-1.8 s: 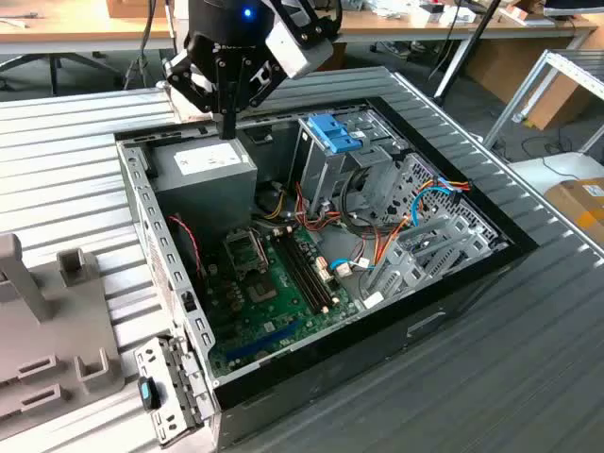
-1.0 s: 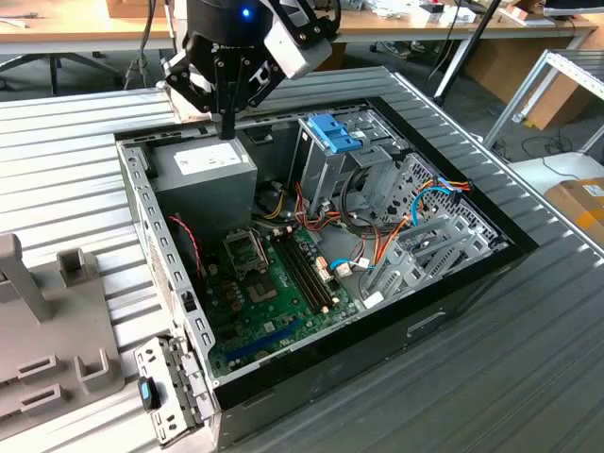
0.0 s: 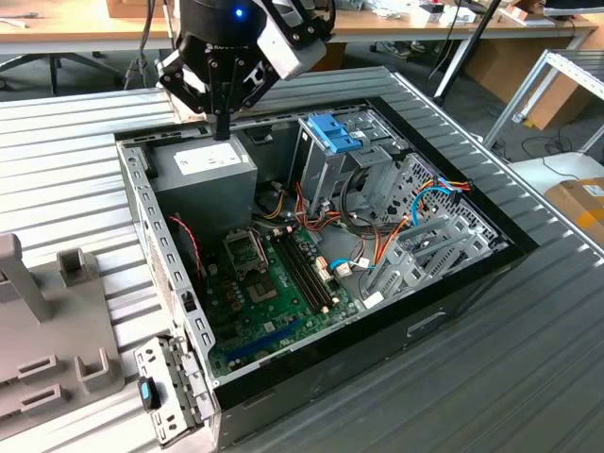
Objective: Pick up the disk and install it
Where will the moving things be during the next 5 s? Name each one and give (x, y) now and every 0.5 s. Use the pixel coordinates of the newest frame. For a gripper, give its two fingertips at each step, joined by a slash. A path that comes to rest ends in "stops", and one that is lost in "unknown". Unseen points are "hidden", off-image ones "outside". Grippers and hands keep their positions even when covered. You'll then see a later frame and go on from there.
gripper: (222, 137)/(222, 137) (218, 138)/(217, 138) (213, 139)/(212, 139) (208, 140)/(207, 140) (204, 141)/(203, 141) (200, 141)/(199, 141) (196, 142)/(195, 142) (192, 143)/(192, 143) (187, 144)/(186, 144) (177, 145)/(176, 145) (166, 147)/(165, 147)

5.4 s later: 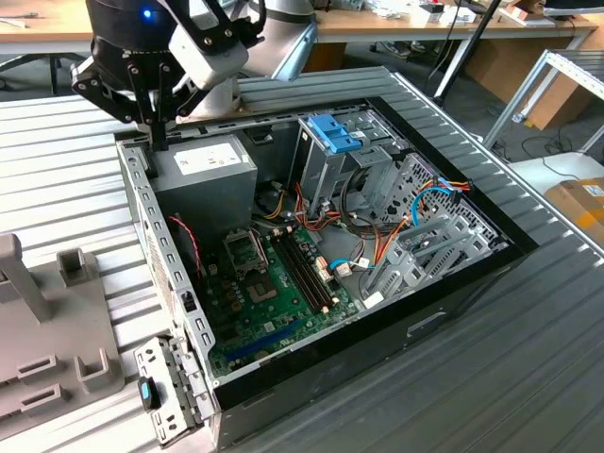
gripper: (161, 148)/(161, 148) (154, 149)/(153, 150) (145, 151)/(144, 151) (135, 153)/(135, 153) (126, 154)/(126, 154) (111, 157)/(110, 157) (102, 159)/(101, 159) (83, 162)/(82, 162) (74, 164)/(73, 164) (61, 166)/(60, 166) (50, 168)/(49, 168)

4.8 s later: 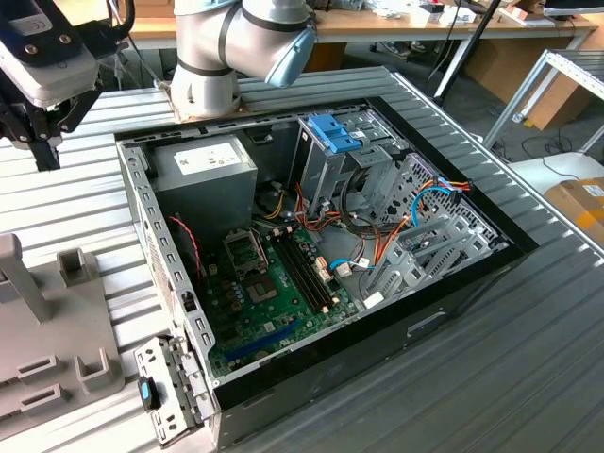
gripper: (53, 167)/(53, 168) (39, 170)/(38, 170) (26, 172)/(25, 172) (14, 174)/(14, 175) outside outside outside outside outside outside outside

